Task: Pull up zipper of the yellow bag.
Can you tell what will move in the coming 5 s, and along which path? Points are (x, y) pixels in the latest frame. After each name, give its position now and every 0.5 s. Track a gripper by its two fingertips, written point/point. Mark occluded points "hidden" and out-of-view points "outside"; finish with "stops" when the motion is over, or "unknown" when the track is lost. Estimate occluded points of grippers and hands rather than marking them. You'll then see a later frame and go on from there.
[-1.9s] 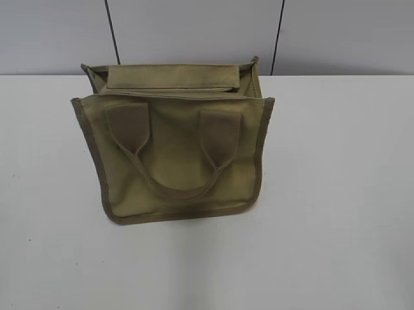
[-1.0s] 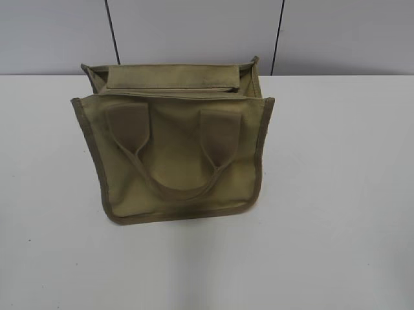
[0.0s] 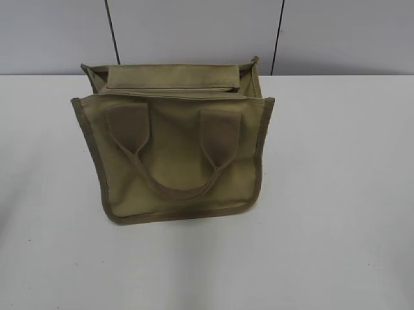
metal zipper pull: hidden hidden hidden hidden hidden (73, 100) (77, 91) (81, 81) (83, 81) (84, 81) (83, 76)
robot's left gripper: outside (15, 118)/(38, 123) (87, 149)/(103, 157) (115, 145)/(127, 152) (113, 145)/(113, 145) (98, 128)/(98, 128) (58, 93)/(58, 93) (36, 68)/(36, 68) (41, 56)/(42, 56) (46, 59)/(46, 59) (42, 47)/(42, 47)
robot's right gripper: outside outside outside outside outside outside outside outside outside outside (304, 47)/(345, 46)

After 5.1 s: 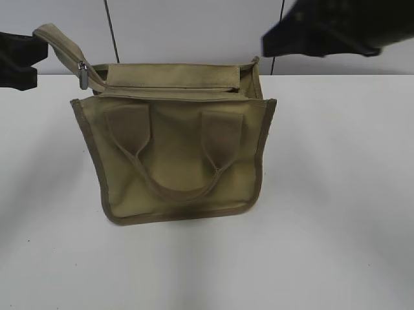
metal zipper pull: (83, 75) (83, 76) (84, 76) (84, 77) (85, 78) (89, 78) (91, 78) (91, 79) (91, 86) hidden hidden
robot's left gripper: (41, 48)/(41, 48) (42, 50)/(42, 50) (44, 50)/(44, 50) (45, 47)/(45, 47) (45, 47)/(45, 47) (42, 52)/(42, 52) (31, 63)/(31, 63) (35, 54)/(36, 54) (38, 49)/(38, 49) (40, 44)/(40, 44) (34, 55)/(34, 55)
robot's right gripper: (270, 49)/(310, 48) (88, 57)/(125, 63) (66, 72)/(88, 76) (71, 82)/(91, 86) (78, 81)/(84, 82) (86, 87)/(91, 88) (115, 67)/(115, 67) (77, 60)/(100, 62) (81, 81)/(103, 82) (84, 86)/(91, 86) (83, 83)/(90, 84)

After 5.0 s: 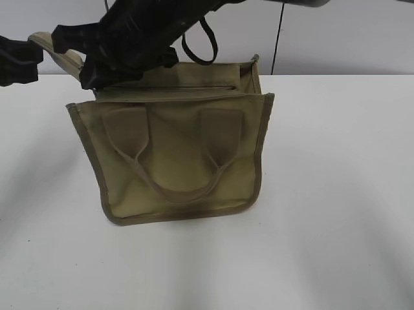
metal zipper pull: hidden hidden (184, 85) (216, 82) (241, 80) stops
robot's left gripper: (36, 53)/(36, 53) (25, 61)/(25, 61) (25, 61)/(25, 61) (23, 61)/(23, 61) outside/(5, 120) outside/(22, 220) outside outside outside outside outside
robot's right gripper: (84, 85)/(90, 85) (105, 75)/(112, 75) (177, 88)/(182, 88) (242, 68)/(248, 67) (234, 66)/(268, 58) (252, 12)/(291, 4) (374, 137)/(413, 111) outside stops

